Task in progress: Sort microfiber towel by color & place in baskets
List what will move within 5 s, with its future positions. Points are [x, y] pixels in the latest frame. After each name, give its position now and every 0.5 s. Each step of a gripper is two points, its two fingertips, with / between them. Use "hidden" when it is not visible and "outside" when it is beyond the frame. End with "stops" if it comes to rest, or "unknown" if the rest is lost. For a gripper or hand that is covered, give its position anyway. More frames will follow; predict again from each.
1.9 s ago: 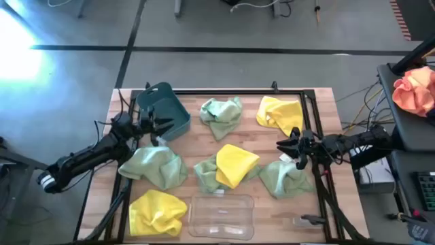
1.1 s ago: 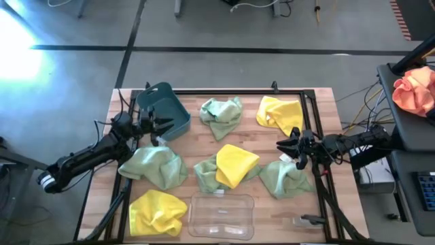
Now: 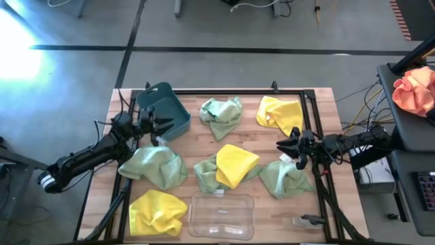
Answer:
robot's left gripper: [174, 120]/[174, 124] [174, 120]/[174, 124] [174, 120]/[174, 124] [174, 120]/[174, 124] [174, 120]/[174, 124] [174, 120]/[174, 124] [173, 118]/[174, 122] [171, 114]/[171, 117] [163, 106]/[161, 111] [169, 117]/[165, 122] [176, 121]/[172, 124]
robot's right gripper: [276, 147]/[276, 144] [276, 147]/[276, 144] [276, 147]/[276, 144] [276, 147]/[276, 144] [276, 147]/[276, 144] [276, 147]/[276, 144] [276, 147]/[276, 144] [277, 146]/[277, 143] [284, 136]/[283, 133] [290, 131]/[290, 128] [289, 129]/[290, 125]

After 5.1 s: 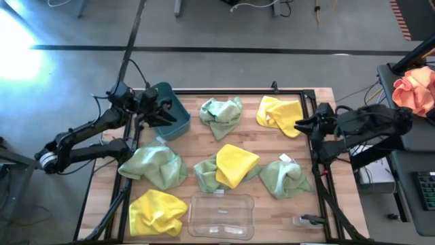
robot's left gripper: [176, 121]/[172, 124] [172, 117]/[167, 120] [160, 110]/[160, 115] [148, 118]/[150, 122] [152, 139]/[153, 142] [153, 152]/[154, 154] [158, 152]/[159, 154] [155, 158]/[156, 161] [159, 162]/[161, 166] [160, 162]/[162, 167] [163, 165]/[168, 175]
robot's right gripper: [288, 129]/[289, 126] [285, 132]/[287, 128] [285, 132]/[287, 129] [285, 132]/[287, 129] [285, 132]/[287, 129] [285, 132]/[287, 129] [285, 132]/[287, 129] [285, 132]/[287, 129] [282, 134]/[284, 131] [284, 137]/[285, 133] [285, 137]/[287, 133]

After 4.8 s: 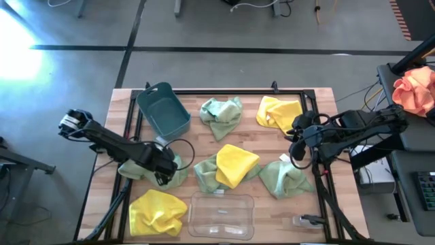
green microfiber towel: [156, 167] [156, 167] [156, 167] [154, 165] [167, 160] [175, 136] [175, 113] [160, 96] [158, 99] [169, 114] [169, 116]
robot's left gripper: [160, 163]/[164, 171] [165, 166]/[170, 178] [164, 168]/[169, 178] [167, 171]/[170, 175] [182, 167]/[182, 169] [180, 125]/[181, 127] [170, 92]/[171, 93] [152, 75]/[153, 76] [156, 87]/[159, 90] [171, 91]/[176, 97] [199, 109]/[203, 114]

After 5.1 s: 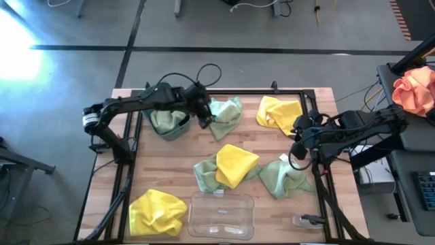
green microfiber towel: [222, 116] [222, 116] [222, 116] [219, 116] [215, 116] [211, 116] [179, 99] [172, 109] stops
robot's left gripper: [206, 109]/[210, 115] [218, 111]/[220, 117] [219, 114]/[222, 120] [219, 115]/[221, 119] [220, 117]/[220, 117] [207, 98]/[207, 99] [152, 67]/[152, 67] [134, 83]/[134, 83] [147, 97]/[148, 98] [154, 91]/[160, 95] [194, 98]/[198, 104]

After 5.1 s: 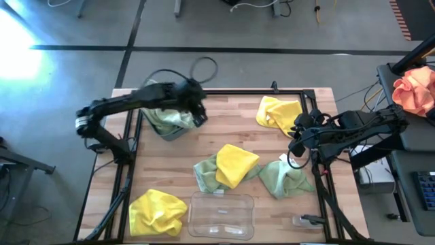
yellow microfiber towel: [235, 165] [235, 165] [235, 165] [235, 165] [235, 165] [235, 166] [235, 166] [235, 168] [234, 169] [227, 169] [218, 167]
robot's left gripper: [202, 104]/[205, 110] [210, 115]/[212, 121] [208, 111]/[211, 118] [203, 109]/[206, 115] [200, 109]/[203, 116] [198, 107]/[200, 114] [196, 108]/[198, 115] [194, 109]/[197, 115] stops
robot's right gripper: [288, 133]/[290, 129] [288, 133]/[290, 130] [281, 136]/[284, 132] [268, 138]/[271, 135] [245, 151]/[247, 148] [237, 158]/[239, 155] [237, 162]/[239, 159] [235, 164]/[238, 158] [236, 165]/[238, 160] [229, 160]/[229, 159] [219, 158]/[219, 157]

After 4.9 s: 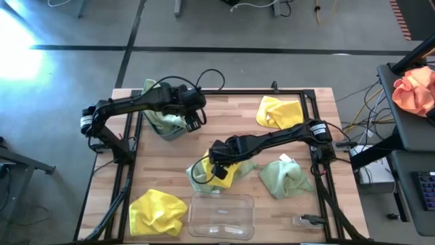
yellow microfiber towel: [221, 167] [205, 167] [211, 190] [220, 207] [227, 209] stops
robot's left gripper: [193, 107]/[196, 114] [191, 105]/[192, 113] [187, 99]/[189, 106] [186, 100]/[190, 106] [188, 103]/[192, 109] [188, 103]/[192, 109] [187, 104]/[191, 110] [186, 104]/[189, 111] [185, 106]/[186, 113] [178, 100]/[180, 107] [169, 96]/[172, 104]
robot's right gripper: [221, 158]/[221, 158] [208, 162]/[208, 162] [214, 185]/[214, 185] [229, 220]/[229, 219] [232, 224]/[232, 224] [237, 221]/[239, 217] [231, 199]/[233, 195] [234, 178]/[236, 174] [231, 159]/[233, 156] [218, 159]/[220, 157] [210, 167]/[212, 164]

